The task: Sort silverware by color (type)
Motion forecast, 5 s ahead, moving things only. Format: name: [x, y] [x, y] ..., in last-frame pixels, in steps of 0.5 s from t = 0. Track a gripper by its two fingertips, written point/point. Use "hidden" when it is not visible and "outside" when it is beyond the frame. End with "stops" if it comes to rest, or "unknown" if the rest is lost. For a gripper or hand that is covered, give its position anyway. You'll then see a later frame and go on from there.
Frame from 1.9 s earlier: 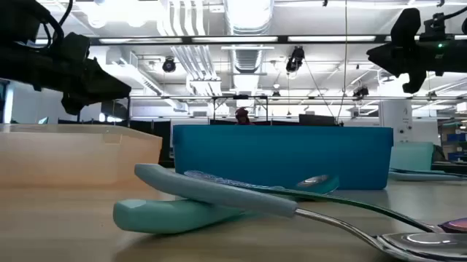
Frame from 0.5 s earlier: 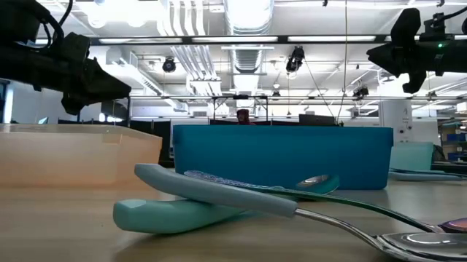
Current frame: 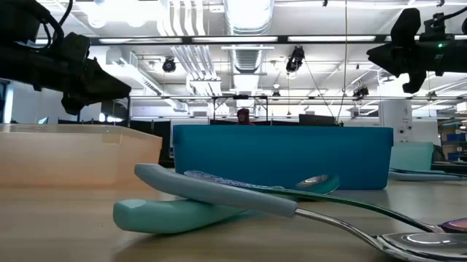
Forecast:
robot's left gripper: [129, 94]/[130, 90] [129, 94]/[130, 90] [129, 94]/[130, 90] [129, 94]/[130, 90] [129, 94]/[130, 90] [129, 94]/[130, 90] [128, 94]/[130, 91] [129, 93]/[130, 89] [128, 93]/[130, 89] [129, 80]/[131, 76] [133, 63]/[134, 58]
robot's right gripper: [364, 59]/[366, 63] [364, 59]/[366, 63] [364, 59]/[366, 63] [364, 59]/[366, 63] [365, 56]/[367, 59] [366, 52]/[367, 56] [365, 52]/[367, 56] [363, 49]/[364, 53] [363, 50]/[364, 54] [363, 46]/[364, 51] [353, 40]/[354, 44]

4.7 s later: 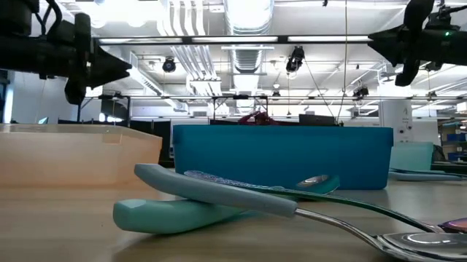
iridescent metal spoon: [439, 174] [439, 174] [439, 174] [439, 174] [439, 174] [439, 174] [439, 174] [439, 174] [439, 174] [425, 162] [405, 147]
robot's left gripper: [130, 72]/[131, 67] [136, 65]/[138, 61] [144, 75]/[147, 72] [147, 88]/[150, 86] [149, 99]/[152, 97] [149, 99]/[152, 98] [148, 100]/[152, 98] [146, 102]/[149, 101] stops
robot's right gripper: [364, 42]/[364, 47] [344, 57]/[346, 60] [350, 79]/[353, 81] [371, 104]/[374, 107] [388, 127]/[392, 129] [409, 144]/[414, 144] [423, 162]/[428, 161] [424, 182]/[432, 179] [427, 185]/[428, 184] [402, 154]/[403, 154] [335, 92]/[336, 92]

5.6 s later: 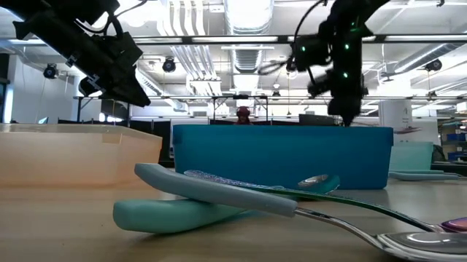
teal-handled spoon: [435, 174] [435, 174] [435, 174] [435, 174] [435, 174] [435, 174] [396, 155] [320, 112] [265, 76] [249, 65] [240, 57]
robot's left gripper: [145, 104]/[149, 103] [146, 104]/[149, 103] [146, 104]/[149, 103] [146, 104]/[149, 103] [146, 104]/[150, 102] [146, 104]/[150, 102] [157, 92]/[160, 90] [184, 76]/[187, 73] [219, 63]/[222, 60] [228, 59]/[230, 54] [227, 57]/[230, 50]
robot's right gripper: [349, 126]/[350, 125] [353, 123]/[355, 119] [378, 137]/[379, 137] [417, 161]/[419, 159] [413, 177]/[415, 174] [411, 181]/[412, 180] [371, 154]/[372, 154] [291, 101]/[292, 102] [251, 54]/[252, 56] [233, 49]/[234, 50] [231, 41]/[231, 43]

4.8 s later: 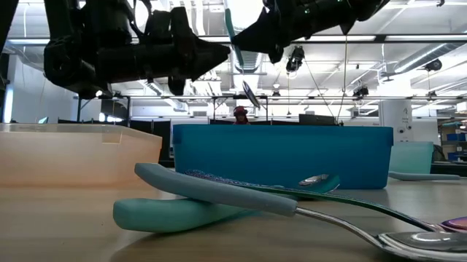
teal-handled spoon: [240, 58] [239, 56] [239, 55] [240, 60] [231, 66] [166, 83] [100, 101] hidden hidden hidden hidden
gray-handled spoon: [444, 178] [444, 178] [444, 178] [444, 178] [444, 178] [444, 178] [444, 178] [444, 178] [443, 178] [433, 171] [379, 138]
robot's left gripper: [227, 55]/[229, 51] [236, 56]/[240, 45] [242, 54]/[244, 49] [243, 57]/[243, 55] [235, 66]/[235, 64] [179, 80]/[180, 78] [99, 106]/[100, 105] [74, 125]/[74, 118] [92, 119]/[92, 111] [137, 95]/[137, 85] [188, 90]/[188, 82]
robot's right gripper: [232, 43]/[232, 45] [231, 39]/[231, 41] [230, 38]/[230, 40] [237, 46]/[238, 53] [292, 64]/[293, 77] [385, 120]/[387, 125] [424, 159]/[423, 158] [448, 173]/[446, 170] [431, 186]/[431, 184] [418, 182]/[418, 182] [343, 120]/[344, 120]

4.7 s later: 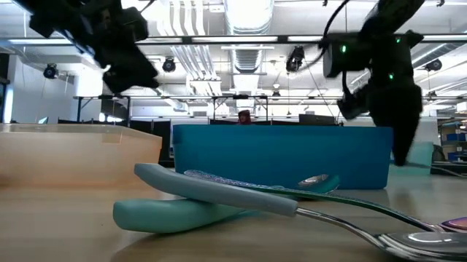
gray-handled spoon: [427, 167] [347, 119] [277, 76] [247, 66] [239, 69] [244, 76] [243, 87] [238, 97] hidden hidden hidden
robot's left gripper: [160, 85]/[159, 76] [209, 92]/[210, 83] [238, 78]/[239, 70] [240, 68]/[241, 61] [245, 57]/[245, 54] [254, 68]/[254, 66] [253, 91]/[253, 90] [248, 115]/[249, 114] [266, 118]/[269, 113] [257, 95]/[258, 87] [257, 88]/[258, 81]
robot's right gripper: [397, 164]/[397, 164] [310, 84]/[311, 86] [267, 63]/[268, 64] [234, 50]/[234, 52] [227, 45]/[228, 46] [245, 58]/[245, 63] [330, 95]/[330, 102] [385, 131]/[384, 133] [419, 124]/[415, 128] [441, 120]/[437, 126] outside

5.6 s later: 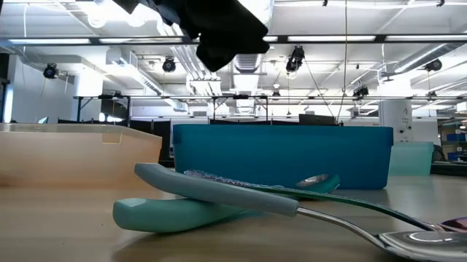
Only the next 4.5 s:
iridescent metal spoon: hidden hidden hidden hidden [439, 71] [387, 103] [371, 110] [369, 121] hidden hidden
robot's left gripper: [267, 46]/[265, 34] [267, 35]/[264, 20] [261, 43]/[258, 29] [265, 35]/[261, 22] [269, 12]/outside [266, 17]/[260, 2] [262, 48]/[259, 38] [259, 61]/[256, 52] [256, 62]/[253, 53] [251, 61]/[247, 51]
robot's right gripper: outside outside outside outside [423, 71]/[423, 72] [356, 87]/[357, 87] [348, 97]/[349, 97] [353, 115]/[353, 114] [350, 118]/[353, 115] [359, 128]/[361, 128]

